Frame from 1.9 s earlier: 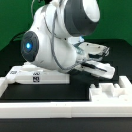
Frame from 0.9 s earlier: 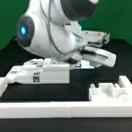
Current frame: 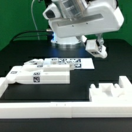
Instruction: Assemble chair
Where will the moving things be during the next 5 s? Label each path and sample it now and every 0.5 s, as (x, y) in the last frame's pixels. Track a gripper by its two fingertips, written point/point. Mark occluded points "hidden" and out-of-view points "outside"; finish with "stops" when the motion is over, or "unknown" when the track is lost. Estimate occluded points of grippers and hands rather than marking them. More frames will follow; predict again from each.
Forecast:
white chair leg: (96, 49) (95, 51) (102, 55) (111, 59) (119, 63) (124, 70) (126, 75) (127, 79) (127, 84) (127, 84) (128, 85)
gripper: (89, 45)/(98, 44) (88, 43)/(98, 41) (101, 46)/(113, 44) (104, 48)/(116, 46) (112, 53)/(124, 52) (120, 60)/(131, 59) (121, 65)/(131, 64) (123, 70)/outside (124, 75)/outside (124, 76)/outside (118, 77)/outside

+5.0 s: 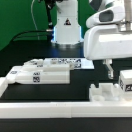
gripper: (118, 77)/outside (115, 74)/outside (113, 74)/outside (120, 73)/outside (129, 71)/outside outside (118, 70)/outside (115, 76)/outside (121, 78)/outside (123, 76)/outside (127, 75)/outside

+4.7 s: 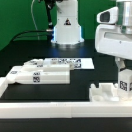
gripper: (125, 75)/outside (127, 75)/outside (116, 76)/outside (114, 78)/outside (122, 78)/outside (125, 77)/outside (127, 77)/outside (118, 76)/outside (116, 78)/outside (123, 78)/outside (122, 77)/outside

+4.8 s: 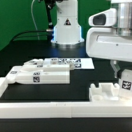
white chair leg: (128, 85) (128, 86) (127, 87) (127, 87) (128, 87) (128, 87) (126, 87) stops
gripper: (123, 78)/outside (122, 78)/(128, 81) (121, 77)/(130, 82) (116, 79)/outside (119, 82)/outside (122, 81)/outside (120, 81)/(130, 84) (122, 80)/(127, 84) (120, 78)/outside (119, 78)/outside (117, 79)/outside

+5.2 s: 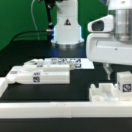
gripper: (116, 79)/outside (116, 82)/outside (124, 82)/outside (129, 82)/outside (122, 81)/outside (115, 82)/outside (115, 85)/outside (121, 84)/outside (123, 82)/(131, 85) (126, 81)/(130, 86) (126, 81)/(127, 87)

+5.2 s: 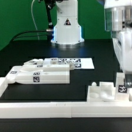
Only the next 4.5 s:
gripper: (125, 77)/(130, 85) (121, 68)/(126, 75) (106, 64)/(112, 68) (102, 62)/(107, 67) (78, 57)/(84, 60) (73, 59)/(82, 62) (59, 63)/(71, 66) (51, 59)/(62, 62) (50, 58)/(60, 62) (38, 60)/(51, 62)

